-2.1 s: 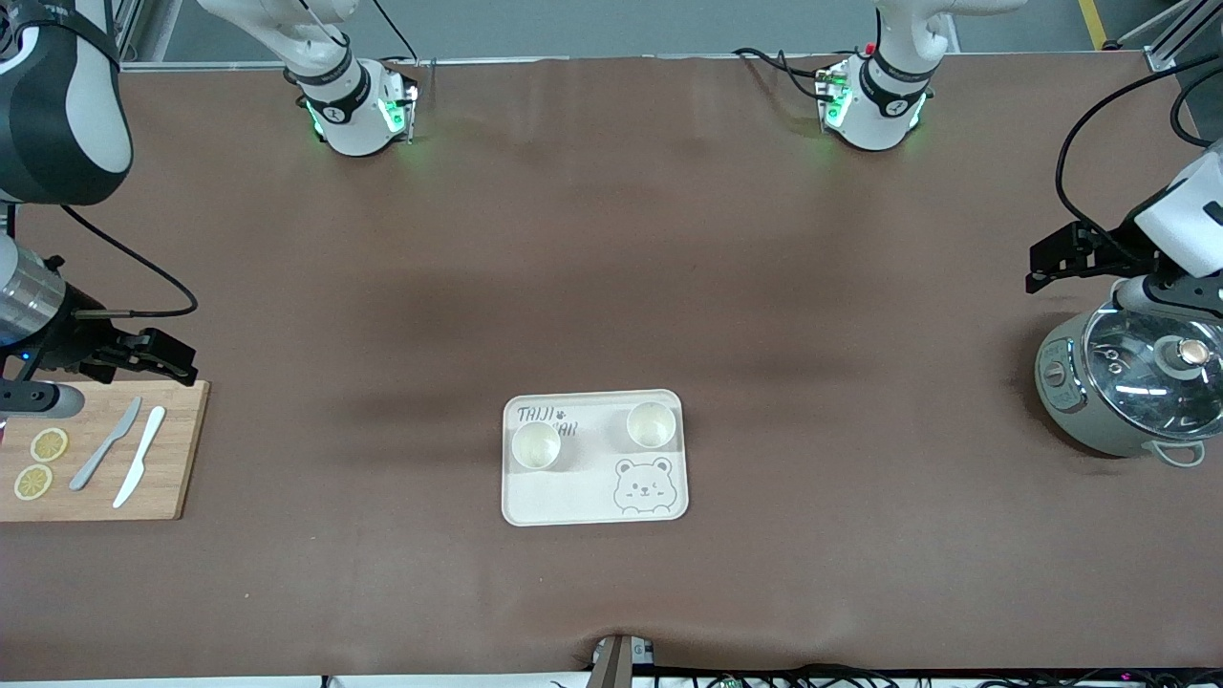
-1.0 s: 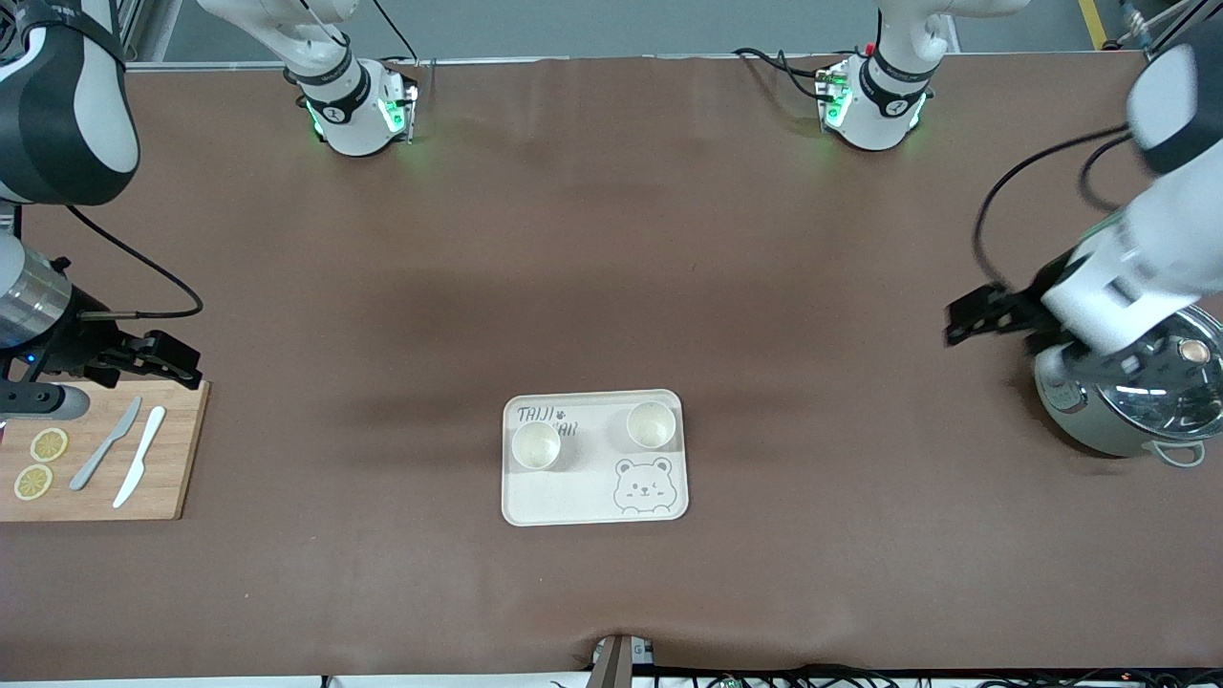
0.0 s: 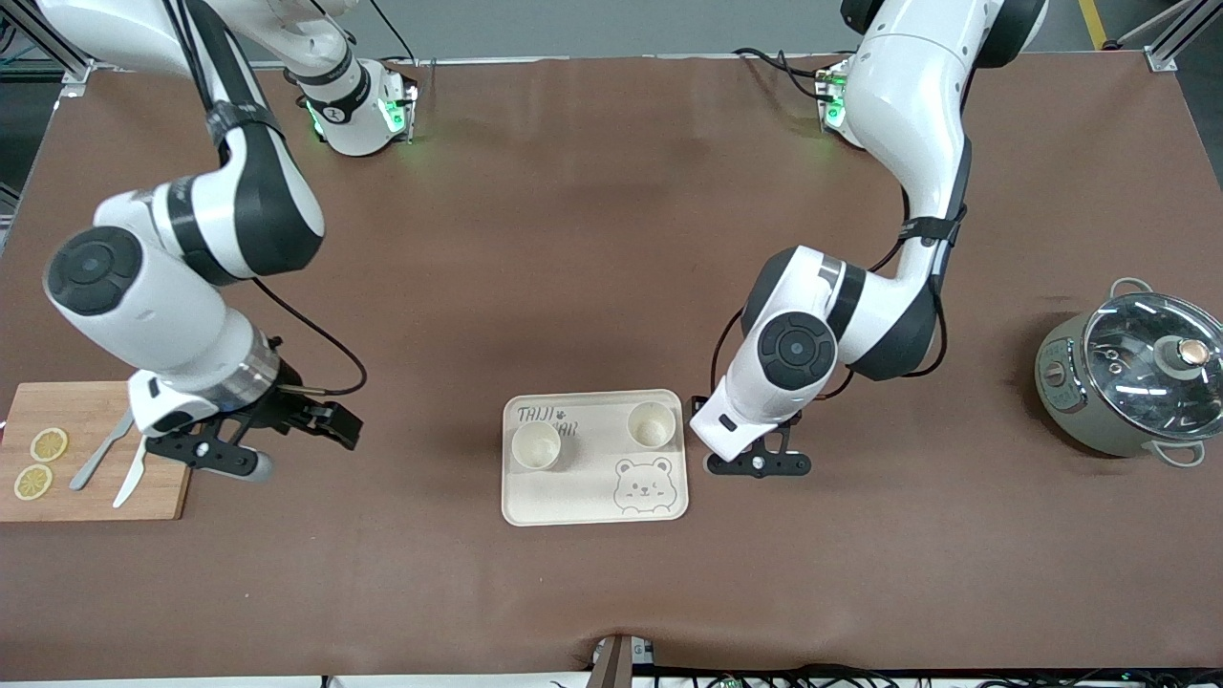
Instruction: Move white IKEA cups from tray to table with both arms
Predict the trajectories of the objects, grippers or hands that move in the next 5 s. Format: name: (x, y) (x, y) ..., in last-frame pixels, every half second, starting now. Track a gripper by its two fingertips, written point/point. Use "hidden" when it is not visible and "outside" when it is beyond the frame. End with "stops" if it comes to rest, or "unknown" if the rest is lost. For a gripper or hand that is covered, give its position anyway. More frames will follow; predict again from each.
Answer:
white cup: (652, 424) (652, 424) (652, 424) (652, 424) (652, 424) (652, 424) hidden (799, 439) (831, 419) (863, 399) (890, 381)
robot's left gripper: (703, 421)/(762, 422) (678, 424)/(734, 424) (660, 420)/(714, 420) (659, 422)/(710, 422) (683, 428)/(696, 428) (685, 428)/(691, 428) (731, 437)/(737, 437) (834, 442)/(841, 442) (874, 424)/(880, 424) (886, 405)/(891, 405) (909, 386)/(914, 387)
robot's right gripper: (289, 428)/(351, 442) (368, 434)/(424, 450) (426, 440)/(479, 456) (445, 442)/(496, 457) (466, 440)/(516, 454) (474, 436)/(525, 449) (475, 435)/(525, 448) (484, 432)/(533, 444) (494, 428)/(544, 438) (506, 424)/(555, 433) (507, 425)/(555, 434)

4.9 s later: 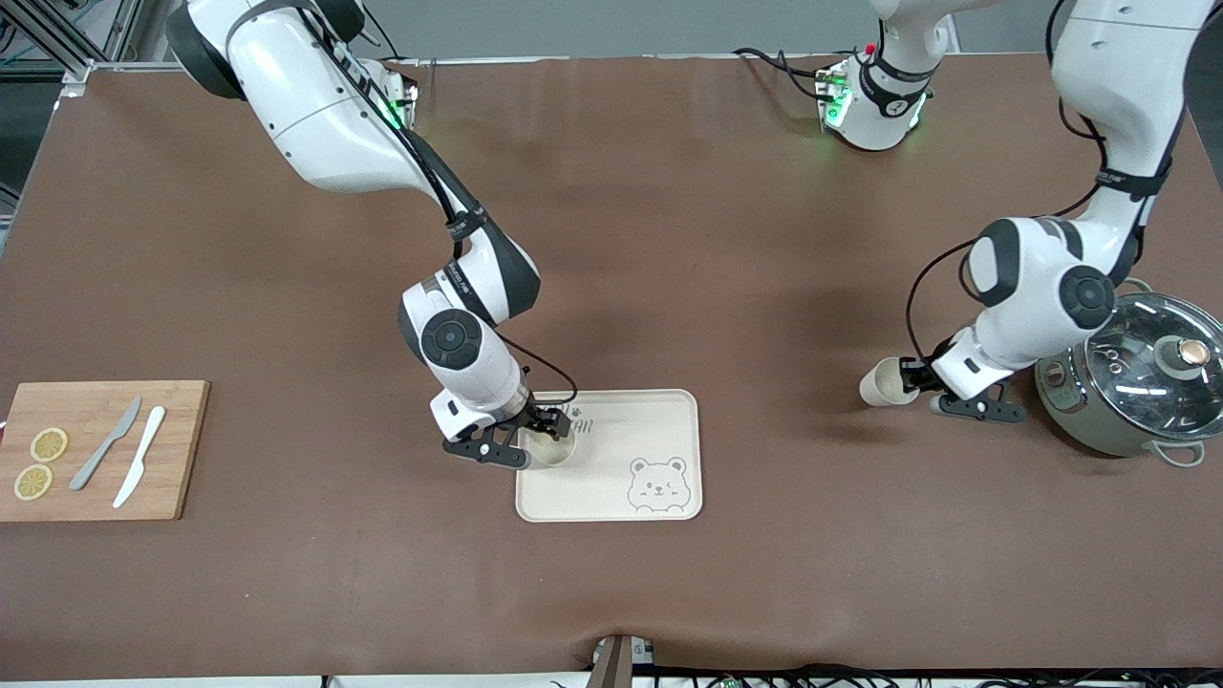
white cup: (548, 441) (550, 441) (547, 439) (539, 448) (475, 451) (372, 445) (328, 444) (314, 450) (330, 451) (340, 452) (346, 453)
white cup: (889, 382) (903, 373) (912, 376) (913, 385) (913, 389) stops
robot's left gripper: (907, 388)/(912, 389) (920, 378)/(926, 379) (932, 385)/(937, 387) (931, 397)/(936, 398) (931, 400)/(936, 401) (931, 403)/(936, 405) (925, 405)/(958, 415) (929, 392)/(983, 405) (895, 422)/(952, 427) (806, 447)/(861, 445) (755, 459)/(809, 451)
robot's right gripper: (506, 425)/(556, 434) (520, 429)/(545, 434) (533, 433)/(534, 433) (531, 443)/(532, 444) (456, 449)/(458, 449) (347, 446)/(349, 446) (304, 447)/(306, 447) (290, 454)/(292, 454) (313, 456)/(315, 456) (318, 456)/(319, 456) (325, 458)/(327, 458)

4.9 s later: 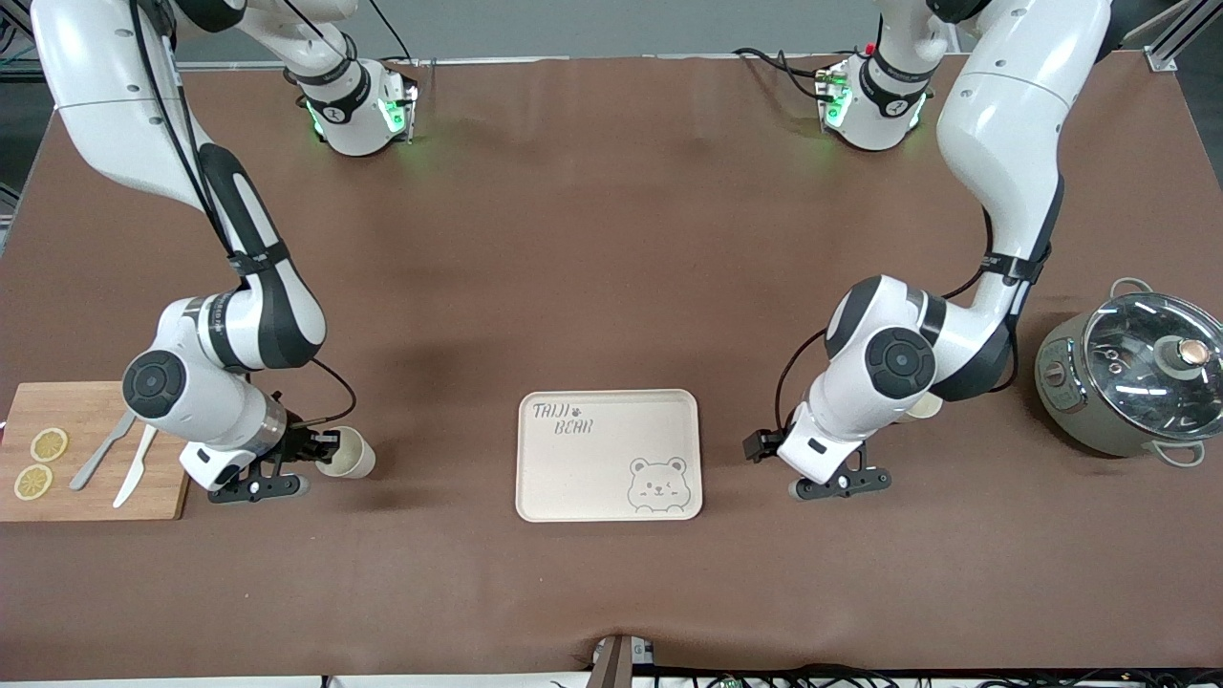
robot's left gripper: (756, 457)/(811, 449) (827, 461)/(889, 455) (1023, 436)/(1098, 440) (1018, 402)/(1093, 408) (1042, 357)/(1124, 365) (1041, 314)/(1127, 327) (1030, 296)/(1112, 311) (1027, 288)/(1107, 304) (1045, 290)/(1125, 307) (1038, 291)/(1115, 308) (1035, 291)/(1111, 307)
robot's right gripper: (325, 458)/(326, 458) (327, 459)/(330, 459) (299, 462)/(340, 456) (194, 414)/(260, 408) (43, 277)/(126, 278) (41, 263)/(124, 266) (42, 267)/(125, 269) (60, 271)/(134, 272) (64, 276)/(136, 277) stops

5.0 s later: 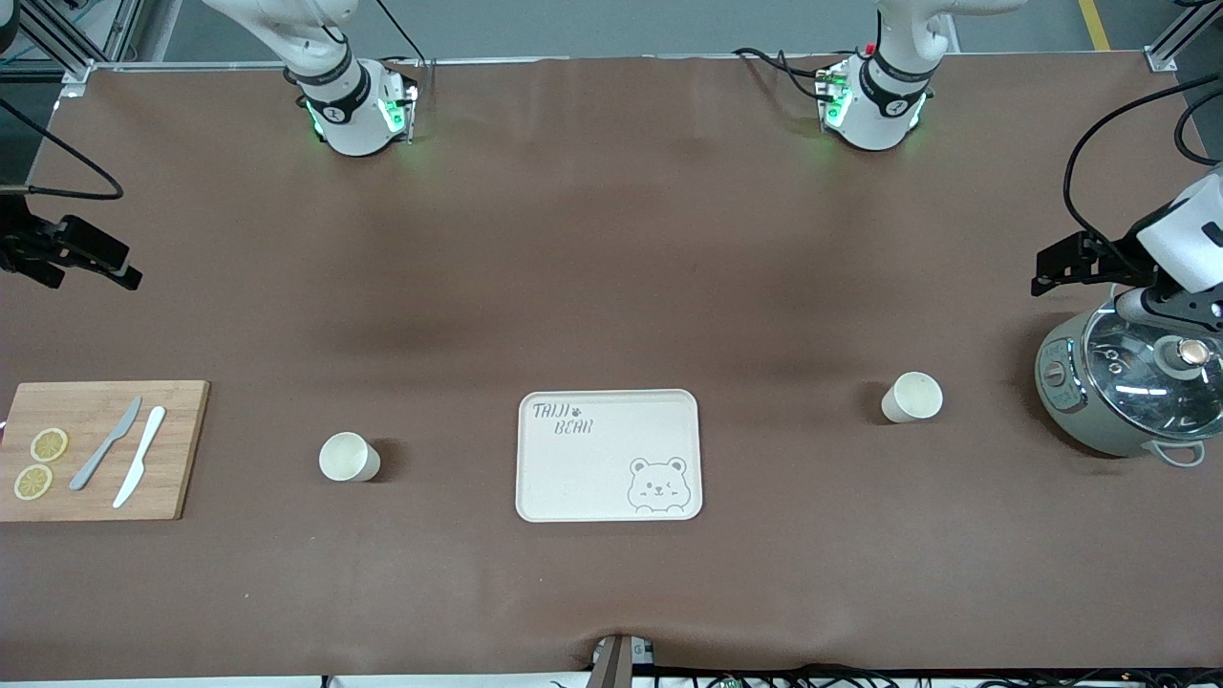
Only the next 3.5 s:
robot's left gripper: (1035, 291)/(1111, 307) (1031, 290)/(1106, 307) (1031, 291)/(1106, 307) (1046, 296)/(1125, 312) (991, 280)/(1070, 304) (1041, 262)/(1127, 284) (1031, 260)/(1116, 282) (1023, 255)/(1104, 277)
robot's right gripper: (65, 282)/(137, 284) (59, 284)/(131, 286) (49, 283)/(122, 285) (45, 283)/(119, 285) (38, 282)/(112, 285) (28, 281)/(103, 283) (34, 285)/(108, 287) (40, 288)/(113, 291)

